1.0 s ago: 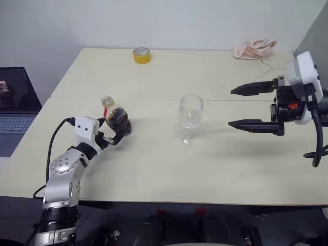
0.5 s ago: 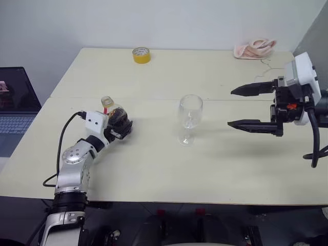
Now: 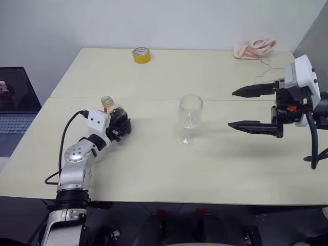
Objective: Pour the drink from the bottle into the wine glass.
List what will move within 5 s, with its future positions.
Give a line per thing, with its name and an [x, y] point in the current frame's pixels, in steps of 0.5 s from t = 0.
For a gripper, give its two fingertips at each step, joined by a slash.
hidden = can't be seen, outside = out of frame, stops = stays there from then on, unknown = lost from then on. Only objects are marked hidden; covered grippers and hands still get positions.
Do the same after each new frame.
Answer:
clear plastic drink bottle: [117, 118] [127, 105] [139, 89] [162, 79] [171, 82] [170, 82] [171, 79] [173, 76] [175, 73] stops
left gripper: [117, 111]/[130, 118] [126, 100]/[138, 107] [136, 86]/[149, 93] [155, 75]/[166, 85] [163, 73]/[171, 86] [171, 73]/[173, 86] [176, 70]/[171, 83] [179, 67]/[171, 79] [180, 63]/[170, 75] [180, 61]/[169, 73] [179, 60]/[168, 72]
right gripper: [232, 94]/[228, 124] [236, 95]/[231, 124] [240, 95]/[234, 125] [240, 98]/[231, 128] [231, 98]/[221, 128] [229, 98]/[218, 127] [227, 98]/[217, 128] [228, 98]/[217, 127] stops

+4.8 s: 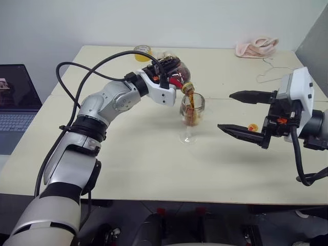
clear plastic drink bottle: [174, 71] [173, 71] [172, 71] [166, 67] [155, 60] [133, 81] [114, 99] [103, 110] stops
left gripper: [180, 60]/[169, 72] [179, 60]/[168, 72] [177, 60]/[167, 72] [167, 61]/[165, 71] [150, 63]/[163, 70] [129, 84]/[143, 87] [111, 100]/[125, 102] [100, 109]/[115, 110] [94, 105]/[112, 106] [89, 106]/[111, 109] [97, 104]/[119, 110]
right gripper: [229, 96]/[217, 125] [229, 97]/[217, 126] [228, 98]/[217, 127] [227, 99]/[216, 127] [226, 99]/[215, 128] [223, 100]/[214, 127] [219, 101]/[211, 129] [217, 102]/[210, 129] [218, 101]/[211, 128] stops

